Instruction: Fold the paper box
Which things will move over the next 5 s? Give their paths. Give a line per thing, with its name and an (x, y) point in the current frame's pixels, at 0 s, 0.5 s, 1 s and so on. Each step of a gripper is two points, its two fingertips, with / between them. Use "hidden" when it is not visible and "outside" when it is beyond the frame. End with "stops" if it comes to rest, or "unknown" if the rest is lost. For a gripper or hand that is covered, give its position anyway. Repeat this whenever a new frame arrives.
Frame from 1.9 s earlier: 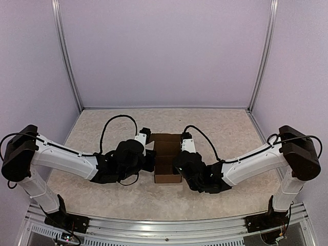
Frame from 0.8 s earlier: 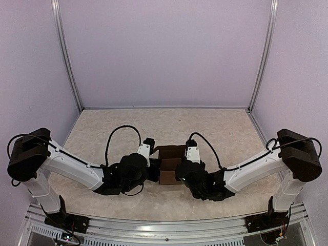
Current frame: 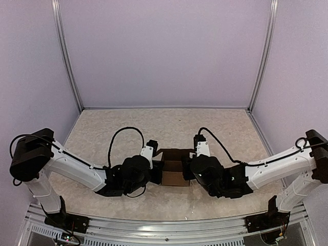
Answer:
brown cardboard box: (176, 167) (179, 167) (181, 163) (180, 162) (181, 162) (183, 164) (183, 166) (182, 167) stops
robot's left gripper: (163, 163)/(163, 163) (166, 163)/(166, 163) (168, 158)/(168, 158) (168, 157)/(168, 157) (167, 159)/(170, 161) (159, 163)/(171, 169) (158, 163)/(170, 169) (149, 155)/(162, 161) (156, 142)/(166, 144) (164, 160)/(170, 156) (174, 163)/(179, 159)
robot's right gripper: (182, 158)/(192, 157) (195, 164)/(206, 160) (203, 151)/(208, 148) (187, 133)/(187, 133) (178, 141)/(178, 141) (181, 149)/(181, 149) (184, 154)/(184, 154) (183, 154)/(183, 154) (182, 155)/(182, 155) (183, 155)/(183, 155) (184, 157)/(184, 157)

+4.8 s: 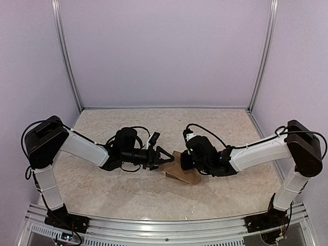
brown cardboard box: (181, 168) (180, 170) (180, 173) (180, 174) (180, 174) (180, 174) (178, 173) (174, 174) (170, 176) (172, 178) (173, 178)
robot's left gripper: (168, 163)/(174, 159) (173, 167)/(178, 163) (165, 164)/(172, 162) (155, 144)/(166, 146) (155, 150)/(170, 152) (155, 156)/(170, 157) (147, 165)/(162, 164) (144, 165)/(159, 163) (146, 166)/(160, 162) (147, 175)/(161, 167) (152, 178)/(164, 169)
robot's right gripper: (183, 155)/(183, 155) (184, 158)/(184, 158) (191, 152)/(195, 151) (199, 159)/(217, 155) (195, 168)/(212, 167) (189, 170)/(204, 173) (185, 171)/(198, 174) (181, 169)/(189, 171) (180, 167)/(182, 167) (181, 167)/(181, 167) (184, 168)/(184, 168)

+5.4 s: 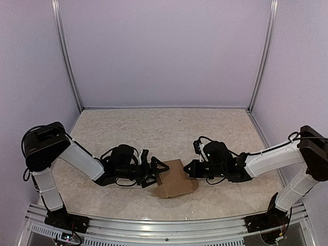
brown cardboard box: (173, 178) (174, 178) (173, 177) (172, 174) (166, 167) (153, 175) (145, 182) (146, 187) (148, 188) (148, 187) (157, 177)
robot's left gripper: (159, 179)/(168, 168) (162, 179)/(168, 168) (162, 177)/(167, 169) (161, 173)/(165, 165) (155, 167)/(155, 157) (144, 177)/(142, 166) (139, 179)/(134, 168) (141, 184)/(137, 174) (142, 185)/(138, 175) (143, 186)/(137, 173) (132, 164)/(127, 157)
robot's right gripper: (185, 169)/(185, 169) (185, 169)/(185, 169) (186, 169)/(186, 169) (185, 164)/(192, 163) (187, 156)/(198, 144) (186, 181)/(190, 149) (175, 193)/(174, 170) (168, 191)/(165, 176) (164, 188)/(162, 179) (165, 188)/(163, 178) (172, 183)/(174, 170)

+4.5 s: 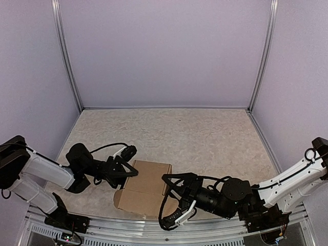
brown cardboard box: (148, 187) (157, 177) (165, 167) (165, 169) (163, 174) (162, 172) (163, 170) (161, 171) (160, 171) stops
robot's left gripper: (143, 185)/(136, 173) (129, 161)/(125, 154) (97, 139)/(98, 136) (103, 141)/(108, 140) (122, 146)/(134, 150) (135, 150)/(142, 153) (140, 156)/(145, 158) (144, 157)/(145, 158) (144, 159)/(144, 159) (146, 157)/(146, 157) (148, 156)/(148, 156)
robot's right gripper: (165, 188)/(164, 178) (173, 183)/(175, 170) (180, 176)/(183, 159) (180, 178)/(182, 163) (177, 187)/(177, 176) (175, 186)/(177, 175) (175, 184)/(178, 173) (172, 185)/(176, 173) (170, 185)/(174, 174) (168, 183)/(173, 172) (168, 183)/(173, 172)

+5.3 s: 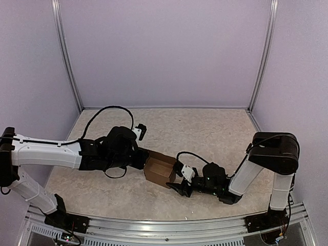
brown cardboard box: (160, 169) (159, 169) (159, 169) (159, 169) (159, 169) (160, 170) (161, 171) (163, 171) (166, 171) stops
robot's left gripper: (148, 156)/(148, 156) (148, 156)/(148, 156) (148, 156)/(148, 156) (148, 156)/(148, 156) (147, 157)/(147, 157) (147, 158)/(147, 158) (147, 159)/(147, 159) (149, 159)/(150, 159) (151, 161)/(151, 161) stops
robot's right gripper: (167, 183)/(173, 172) (167, 183)/(173, 172) (167, 183)/(173, 172) (167, 183)/(173, 172) (167, 183)/(173, 172) (166, 184)/(174, 171) (167, 183)/(177, 166) (175, 179)/(185, 161) (184, 167)/(191, 156) (185, 168)/(189, 161) (184, 164)/(184, 164)

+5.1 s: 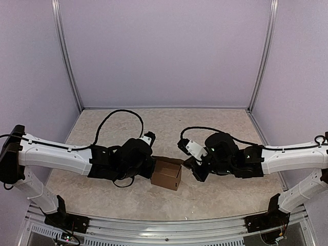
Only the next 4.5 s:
robot's right gripper: (184, 164)/(184, 164) (183, 162)/(183, 162) (180, 159)/(180, 159) (177, 157)/(177, 157) (175, 155)/(175, 155) (176, 155)/(176, 155) (178, 161)/(178, 161) (177, 164)/(177, 164) (178, 169)/(187, 168) (182, 152)/(183, 152)

